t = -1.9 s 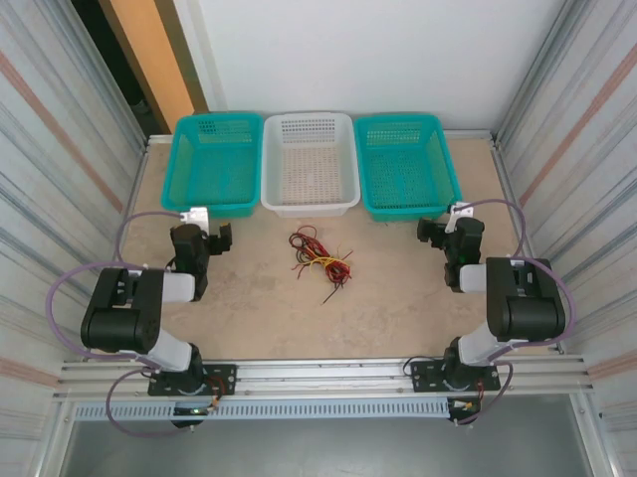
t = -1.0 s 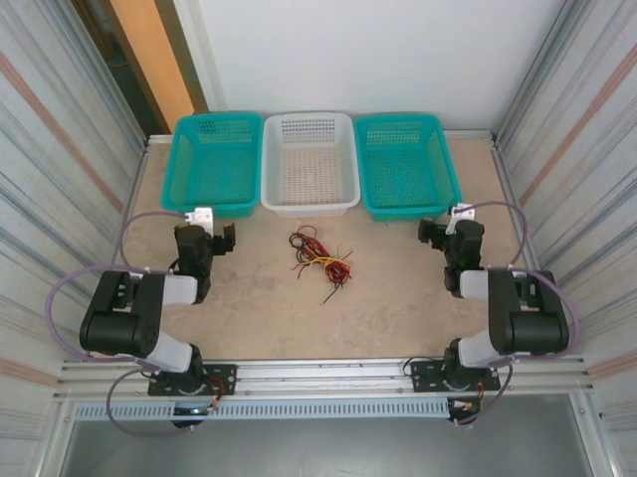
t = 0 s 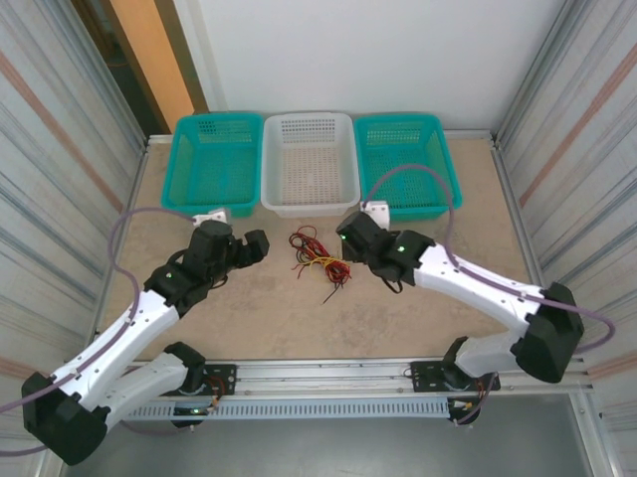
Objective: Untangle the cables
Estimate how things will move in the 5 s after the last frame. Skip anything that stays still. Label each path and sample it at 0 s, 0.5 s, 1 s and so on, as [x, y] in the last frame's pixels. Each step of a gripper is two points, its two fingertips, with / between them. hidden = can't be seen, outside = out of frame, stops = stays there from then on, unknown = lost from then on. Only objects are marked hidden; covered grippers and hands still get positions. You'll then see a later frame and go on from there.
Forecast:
red and black cable bundle: [320, 258] [324, 258] [323, 253] [301, 236] [281, 238] [272, 230] [271, 219] [256, 220] [254, 230] [261, 229] [270, 229]
yellow cable: [322, 261] [326, 261] [323, 256] [297, 238] [277, 240] [269, 237] [267, 228] [258, 226] [253, 238] [256, 235] [262, 233]
yellow cable: [320, 262] [324, 262] [321, 259] [295, 241] [276, 245] [269, 243] [269, 234] [258, 233] [251, 244] [255, 243] [260, 243]
robot's left gripper: [232, 246]/[262, 238] [247, 255]/[272, 246] [253, 257]/[281, 245] [254, 255]/[271, 232] [259, 249]/[266, 224] [262, 245]/[267, 219] [261, 255]/[255, 224] [265, 246]/[256, 215] [249, 235]/[239, 205] [263, 233]/[261, 216] [265, 225]/[265, 222]
robot's right gripper: [354, 240]/[384, 238] [335, 244]/[344, 244] [338, 240]/[339, 240] [315, 217]/[316, 217] [295, 216]/[296, 216] [281, 219]/[281, 219] [285, 205]/[286, 205] [273, 213]/[273, 213] [268, 224]/[269, 224] stops

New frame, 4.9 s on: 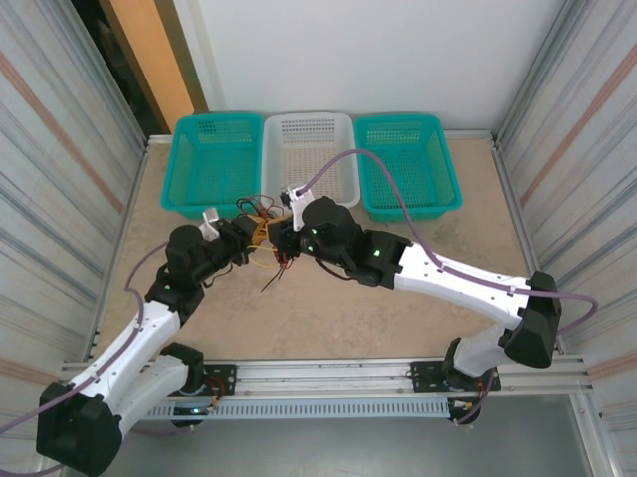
red and black cable bundle: [269, 229] [275, 229] [276, 227] [279, 221] [290, 219] [283, 231] [277, 229] [271, 228] [265, 227] stops
yellow cable: [261, 234] [265, 231] [267, 231] [267, 226] [276, 224] [272, 227] stops
yellow cable: [259, 243] [264, 241] [266, 238] [268, 234] [278, 232] [274, 235] [272, 235] stops
robot's left gripper: [264, 225]/[264, 222] [271, 239]/[272, 214] [277, 235]/[276, 210] [277, 233]/[273, 208] [283, 228]/[276, 201] [290, 221]/[285, 203] [284, 216]/[284, 212] [270, 225]/[271, 221] [272, 216]/[274, 212] stops
robot's right gripper: [269, 225]/[269, 225] [272, 218]/[272, 218] [266, 219]/[266, 219] [272, 213]/[272, 213] [288, 199]/[288, 198] [269, 216]/[269, 216] [277, 208]/[283, 206] [289, 211]/[304, 207] [284, 236]/[295, 233] [275, 234]/[285, 232] [280, 235]/[280, 235]

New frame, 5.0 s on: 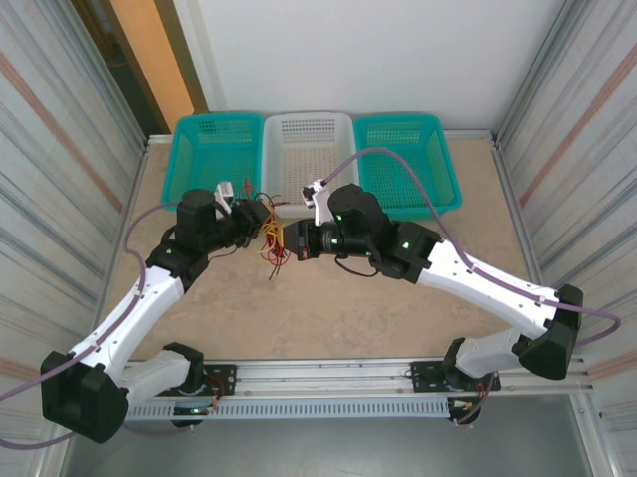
red and black cable bundle: [265, 225] [265, 226] [266, 223] [268, 198] [259, 174] [249, 181] [240, 195] [234, 192] [233, 164] [232, 136] [230, 129]
yellow cable: [270, 228] [274, 226] [278, 222] [276, 206] [267, 195] [265, 194] [265, 197] [263, 195] [259, 188] [255, 181] [256, 181]
yellow cable: [268, 234] [267, 234] [267, 228] [271, 204] [265, 184] [257, 193] [250, 209] [247, 209] [251, 183] [255, 158] [254, 152]
robot's left gripper: [271, 214]/[273, 211] [274, 218]/[276, 215] [269, 209]/[270, 206] [280, 189]/[279, 185] [255, 156]/[255, 152] [243, 150]/[243, 147] [233, 173]/[234, 170] [238, 190]/[238, 188] [256, 159]/[255, 156] [255, 114]/[255, 111] [212, 108]/[215, 105]
robot's right gripper: [280, 235]/[280, 235] [278, 198]/[278, 198] [330, 203]/[330, 203] [314, 213]/[314, 213] [278, 242]/[278, 242] [255, 251]/[255, 251] [274, 210]/[275, 210] [350, 158]/[350, 158] [326, 202]/[326, 202] [285, 226]/[285, 226] [274, 255]/[274, 255]

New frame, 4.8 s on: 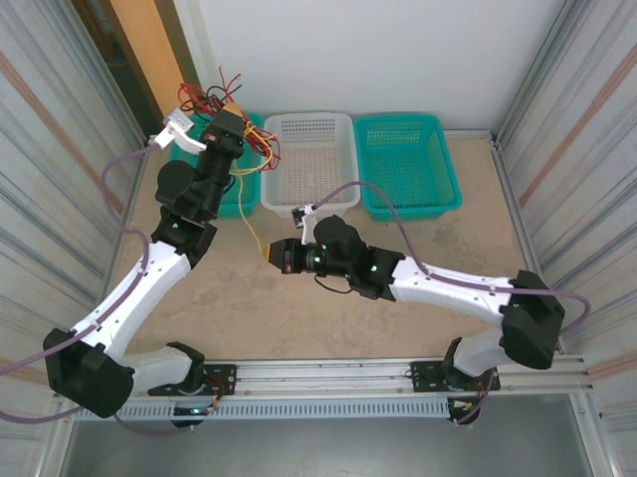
red and black cable bundle: [231, 119] [228, 143] [229, 164] [240, 167] [225, 141] [197, 128] [190, 149] [199, 192] [197, 248] [243, 258] [294, 255]
yellow cable: [253, 177] [261, 187] [272, 194] [289, 186] [276, 178] [255, 170] [260, 176] [283, 192] [378, 155] [372, 140] [337, 159]
yellow cable: [257, 143] [250, 165] [244, 186] [245, 192] [233, 162] [218, 145] [218, 158] [229, 191] [229, 288] [261, 304] [288, 298]
robot's left gripper: [231, 107]/[233, 105] [213, 123]/[216, 120] [234, 159]/[236, 157] [241, 154]/[241, 153] [223, 123]/[220, 121] [196, 107]/[196, 104] [173, 129]/[174, 124] [189, 189]/[191, 185] [184, 238]/[187, 234] [241, 251]/[244, 248] [272, 238]/[300, 225]
robot's right gripper: [266, 251]/[266, 251] [305, 241]/[305, 241] [365, 199]/[365, 199] [415, 180]/[415, 180] [391, 232]/[391, 232] [364, 253]/[364, 253] [325, 273]/[326, 273] [418, 179]/[418, 179] [498, 129]/[498, 129] [469, 137]/[469, 137] [463, 138]/[463, 139]

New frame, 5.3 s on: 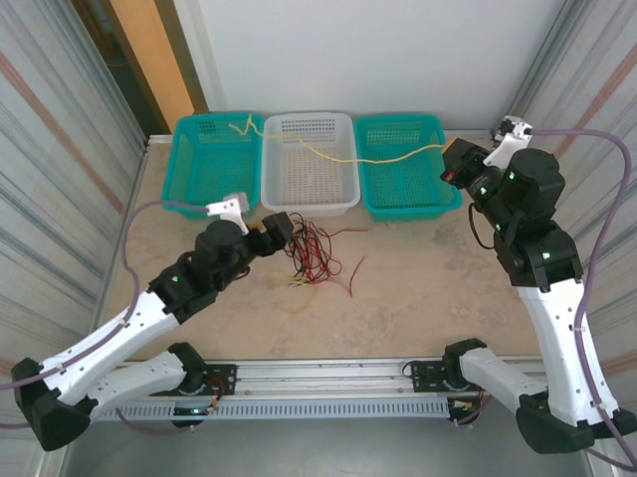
yellow cable: [328, 155] [289, 179] [279, 164] [250, 164] [221, 164] [212, 170] [228, 184] [231, 188] [231, 188] [230, 186] [220, 176]
robot's left gripper: [263, 224]/[288, 217] [319, 191]/[339, 185] [330, 181]/[340, 169] [324, 149]/[324, 148] [246, 173]/[247, 172] [246, 182]/[253, 174] [234, 182]/[244, 171] [248, 228]/[266, 225] [255, 243]/[271, 236] [266, 228]/[267, 227] [235, 231]/[236, 231]
robot's right gripper: [452, 141]/[452, 141] [411, 146]/[411, 146] [398, 152]/[398, 152] [387, 168]/[399, 168] [421, 195]/[439, 197] [418, 207]/[433, 209] [413, 208]/[428, 210] [346, 242]/[365, 242] [332, 255]/[352, 255] stops

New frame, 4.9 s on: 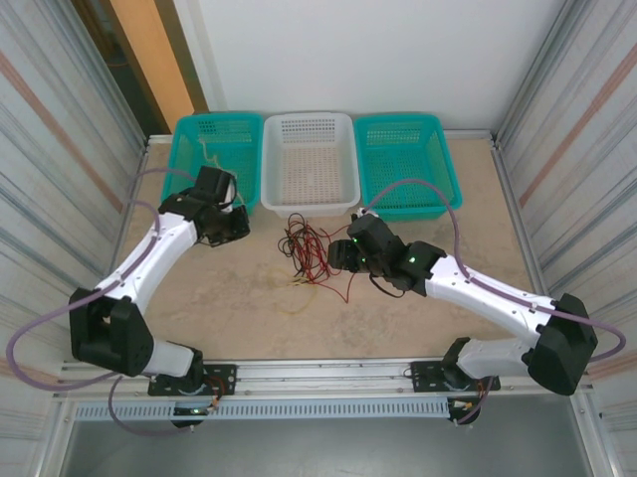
yellow cable: [224, 177] [203, 174] stops
yellow cable: [295, 291] [295, 291] [295, 291] [295, 291] [295, 291] [295, 291] [295, 291] [301, 277] [317, 243] [330, 216] [325, 217]
robot's left gripper: [243, 232]/[244, 231] [220, 236]/[229, 233] [215, 235]/[232, 228] [240, 257]/[258, 254] [274, 288]/[293, 283] [266, 278]/[285, 265] [241, 265]/[258, 253] [246, 262]/[261, 254] [276, 228]/[285, 227] [312, 213]/[321, 214] [297, 219]/[305, 222]
robot's right gripper: [333, 251]/[352, 252] [333, 251]/[352, 251] [330, 250]/[349, 250] [297, 274]/[316, 271] [307, 267]/[327, 267] [295, 278]/[314, 274] [300, 292]/[315, 285] [313, 273]/[313, 273] [344, 226]/[344, 226] stops

